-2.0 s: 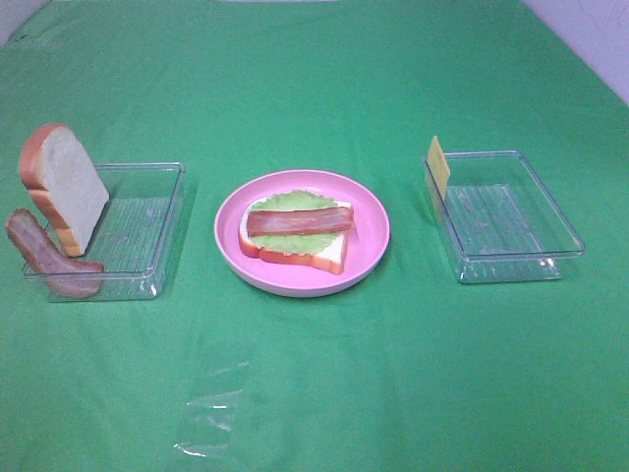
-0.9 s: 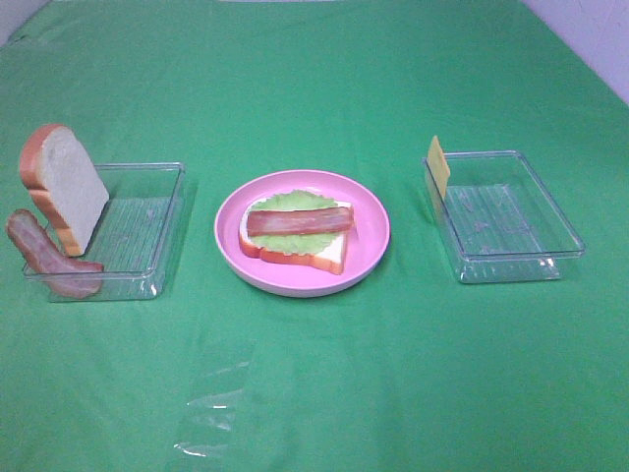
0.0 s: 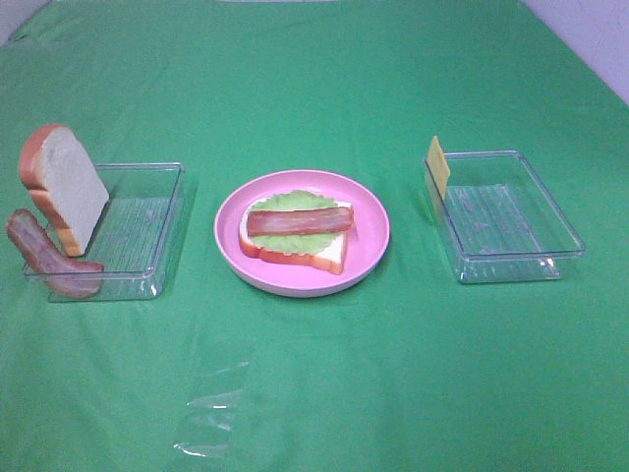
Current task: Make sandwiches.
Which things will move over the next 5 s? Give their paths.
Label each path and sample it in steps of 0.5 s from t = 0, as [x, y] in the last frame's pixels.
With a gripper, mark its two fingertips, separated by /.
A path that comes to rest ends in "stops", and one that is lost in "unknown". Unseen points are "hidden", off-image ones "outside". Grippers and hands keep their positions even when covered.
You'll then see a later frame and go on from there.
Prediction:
left gripper: outside outside outside outside outside [30, 223]/[0, 232] [44, 234]/[0, 243] [38, 236]/[0, 245] [30, 236]/[0, 245] [34, 240]/[3, 248] [36, 242]/[16, 251]

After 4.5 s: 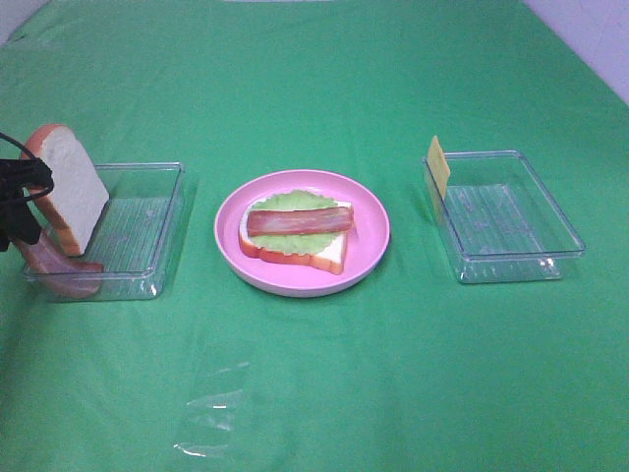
bacon strip: [48, 260] [52, 260] [56, 260] [54, 211] [50, 158] [124, 118] [249, 125] [329, 165] [318, 202] [306, 220] [297, 224]
left gripper: [35, 243]/[4, 251] [36, 242]/[17, 251] [37, 241]/[30, 251] [32, 191]/[25, 201] [27, 137]/[19, 146] [115, 98]/[108, 108] [251, 104]/[244, 114] [329, 143]/[321, 151] [307, 182]/[300, 189] [308, 203]/[267, 206] [320, 212]/[238, 209]

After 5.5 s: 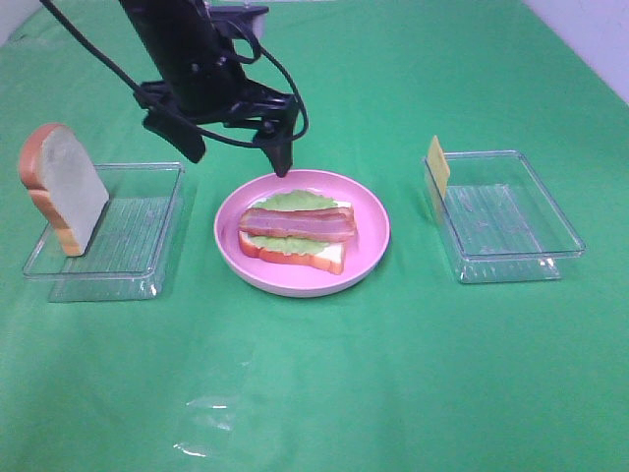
left gripper: [282, 177]/[196, 162] [127, 89]/[17, 78] outside outside outside outside outside outside outside outside outside
right gripper: outside outside outside outside outside outside outside outside outside [610, 252]/[625, 244] [524, 140]/[606, 138]

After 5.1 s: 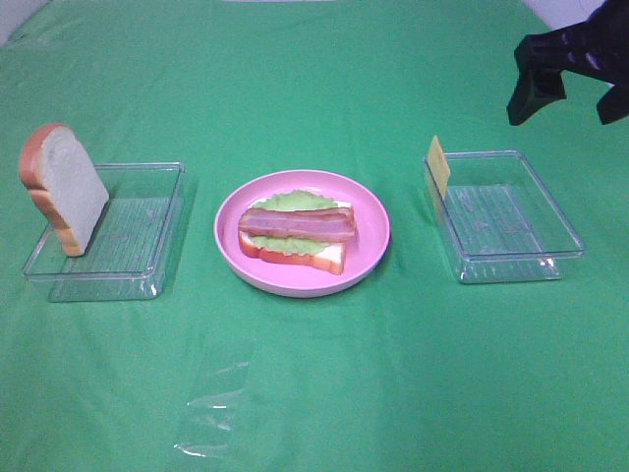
yellow cheese slice: [437, 177] [437, 177] [437, 177] [445, 178] [453, 122] [348, 139] [244, 197] [272, 214] [286, 223] [293, 228] [293, 228]
right gripper: [513, 125]/[603, 124] [459, 128]/[535, 131] [419, 160]/[484, 159] [443, 178]/[455, 175] [451, 124]/[459, 120] [347, 141]/[355, 136] [243, 197]/[251, 192] [282, 210]/[290, 206] [314, 206]/[367, 176] [370, 189]/[457, 142] [440, 220]/[539, 165]

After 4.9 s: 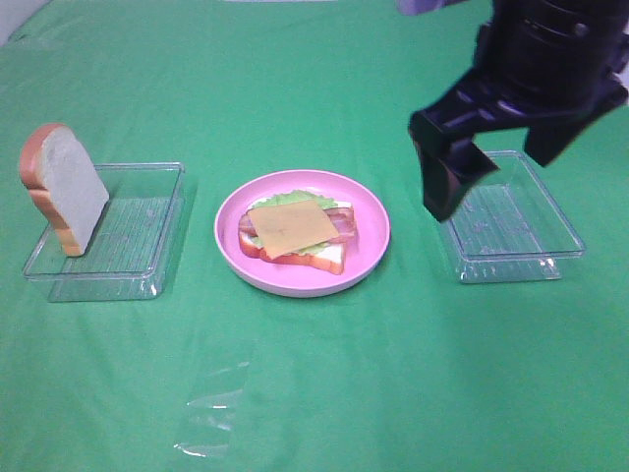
white bread slice: [64, 189] [64, 189] [64, 189] [64, 189] [64, 189] [64, 189] [64, 189] [64, 189] [63, 188] [86, 176] [213, 124]
left gripper: outside outside outside outside outside outside outside [45, 155]/[2, 158] [63, 161]/[13, 165] [78, 146]/[48, 150] [196, 90]/[169, 99]

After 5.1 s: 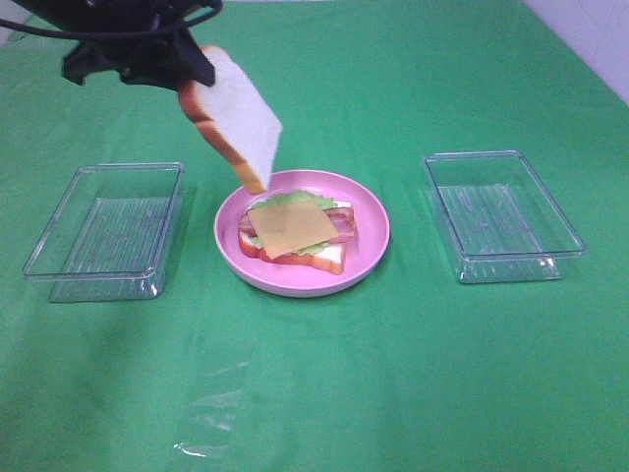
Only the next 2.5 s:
white bread slice: [230, 117] [280, 167] [306, 201] [300, 209] stops
left gripper: [212, 83]/[185, 92] [258, 139]/[231, 151] [282, 172]/[236, 193] [276, 173]/[198, 204] outside outside

